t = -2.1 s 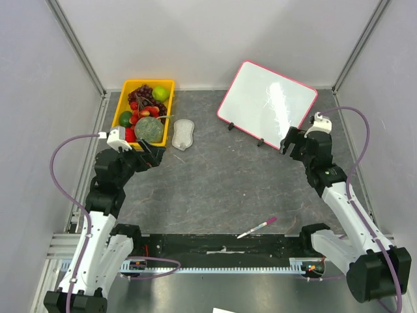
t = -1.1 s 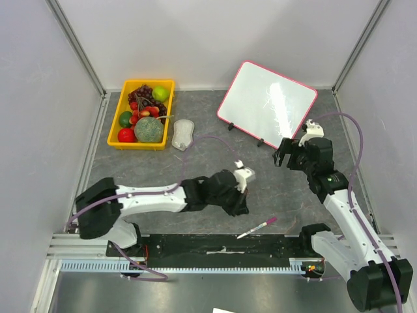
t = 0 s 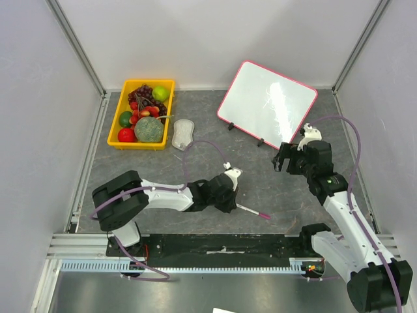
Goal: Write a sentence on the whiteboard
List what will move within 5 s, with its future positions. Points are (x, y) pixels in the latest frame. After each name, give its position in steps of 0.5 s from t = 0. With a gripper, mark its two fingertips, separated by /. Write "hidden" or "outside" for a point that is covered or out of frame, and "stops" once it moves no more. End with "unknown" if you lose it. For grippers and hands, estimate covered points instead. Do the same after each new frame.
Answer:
white marker with magenta cap: (251, 211) (246, 211) (246, 210) (246, 210) (246, 210) hidden (246, 203) (250, 202) (255, 201) (253, 200) (249, 194)
robot's left gripper: (235, 206)/(235, 206) (246, 192)/(246, 192) (217, 179)/(221, 180) (207, 181)/(209, 182) (249, 221)/(249, 221) (245, 225)/(245, 225) (228, 206)/(228, 206) (244, 193)/(244, 193) (207, 183)/(209, 183) (187, 180)/(203, 183) (188, 175)/(204, 179)
robot's right gripper: (273, 160)/(294, 161) (267, 165)/(287, 165) (251, 182)/(271, 180) (242, 197)/(263, 192) (253, 176)/(274, 177) (259, 173)/(280, 175) (254, 178)/(273, 177) (246, 191)/(264, 187) (245, 197)/(260, 192) (250, 194)/(255, 192) (246, 182)/(246, 182)

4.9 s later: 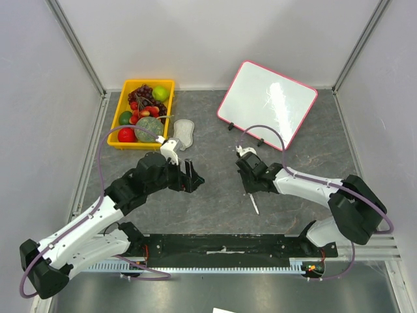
white marker with magenta cap: (251, 197) (242, 178) (235, 161) (231, 153) (231, 155) (231, 158) (231, 160) (230, 164) (230, 167) (230, 167) (243, 162)
robot's left gripper: (187, 175)/(203, 179) (202, 171)/(216, 177) (227, 169)/(233, 173) (224, 168)/(224, 168) (215, 166)/(215, 166) (222, 179)/(222, 179) (224, 181)/(224, 181) (223, 185)/(223, 185) (222, 187)/(222, 187) (221, 183)/(222, 192) (214, 171)/(222, 185)
robot's right gripper: (249, 187)/(249, 187) (236, 146)/(236, 146) (232, 146)/(232, 146) (227, 143)/(237, 143) (230, 145)/(241, 138) (228, 161)/(228, 151) (224, 170)/(223, 163) (224, 170)/(223, 164) (224, 171)/(224, 169) (225, 171)/(225, 171) (232, 163)/(232, 163)

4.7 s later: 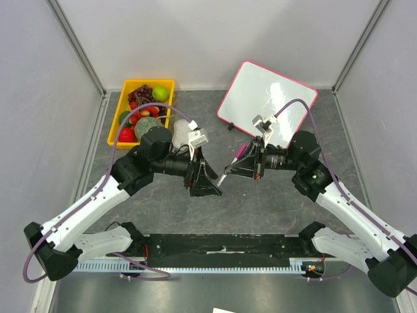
pink-framed whiteboard: (267, 104) (267, 104) (267, 104) (267, 104) (267, 104) (267, 104) (264, 108) (251, 123) (241, 140) (239, 148) (240, 148)
white marker with magenta cap: (230, 167) (255, 157) (273, 153) (291, 150) (299, 149) (299, 149) (298, 149) (297, 149) stops
robot's left gripper: (218, 177)/(222, 191) (211, 166)/(223, 177) (222, 160)/(238, 168) (248, 147)/(263, 154) (250, 145)/(264, 152) (256, 143)/(263, 147) (258, 146)/(258, 146) (243, 162)/(243, 162) (239, 188)/(239, 188) (240, 195)/(252, 200) (249, 194)/(261, 200)
robot's right gripper: (225, 169)/(225, 169) (248, 158)/(248, 158) (284, 146)/(284, 146) (290, 148)/(290, 148) (294, 149)/(294, 149) (295, 148)/(295, 148) (294, 149)/(294, 149) (293, 149)/(293, 149) stops

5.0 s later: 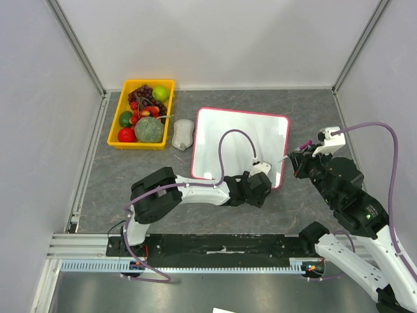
pink-framed whiteboard: (240, 148) (240, 149) (240, 149) (240, 149) (240, 149) (240, 149) (240, 149) (240, 149) (240, 149) (243, 148) (238, 160)
white marker with magenta cap: (295, 151) (295, 151) (292, 163) (289, 175) (286, 183) (287, 176) (282, 174) (276, 173) stops
robot's left gripper: (249, 194)/(262, 200) (255, 200)/(269, 209) (230, 208)/(244, 216) (222, 207)/(237, 216) (213, 209)/(228, 215) (196, 198)/(214, 203) (194, 193)/(215, 197) (203, 192)/(223, 197) (212, 190)/(224, 193) (219, 187)/(220, 187) (213, 200)/(213, 200)
robot's right gripper: (291, 151)/(291, 151) (291, 151)/(291, 151) (283, 158)/(283, 158) (275, 178)/(275, 178) (282, 185)/(282, 185) (279, 173)/(279, 173) (269, 171)/(269, 171) stops

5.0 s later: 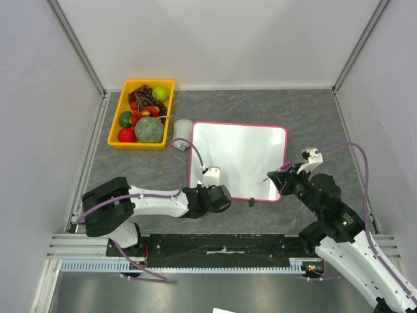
pink-framed whiteboard: (238, 161) (233, 166) (229, 170) stops
white marker with magenta cap: (275, 173) (274, 173) (274, 173) (274, 173) (274, 173) (274, 174) (274, 174) (273, 174) (268, 171) (256, 168) (240, 168)
robot's left gripper: (212, 201)/(212, 201) (207, 213)/(207, 213) (196, 223)/(213, 225) (190, 238)/(212, 244) (192, 231)/(214, 236) (203, 198)/(223, 203) (184, 161)/(200, 159) (165, 173)/(176, 167) (167, 172)/(177, 168) (170, 170)/(179, 165) (176, 169)/(186, 166)
robot's right gripper: (270, 173)/(270, 173) (270, 173)/(270, 173) (269, 174)/(269, 174) (269, 174)/(269, 174) (269, 174)/(269, 174) (269, 174)/(269, 174) (269, 174)/(269, 174) (268, 175)/(268, 175) (265, 172)/(265, 172) (254, 169)/(254, 169) (237, 165)/(237, 165)

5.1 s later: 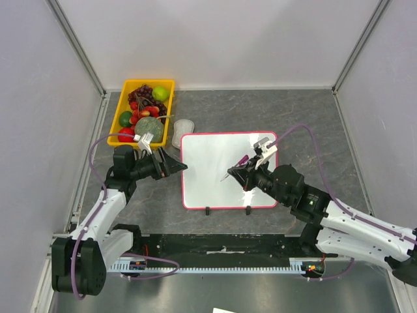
white marker with magenta cap: (235, 168) (231, 164) (232, 154) (226, 149) (220, 147) (215, 144) (214, 138) (211, 134) stops
robot's left gripper: (176, 169)/(186, 166) (179, 167)/(187, 166) (185, 167)/(191, 168) (193, 170)/(197, 171) (190, 170)/(194, 171) (192, 173)/(193, 173) stops
robot's right gripper: (231, 168)/(231, 168) (227, 163)/(227, 163) (228, 154)/(228, 154) (223, 149)/(223, 149) (217, 147)/(217, 147) (212, 143)/(212, 143) (211, 138)/(211, 138) (208, 133)/(208, 133) stops

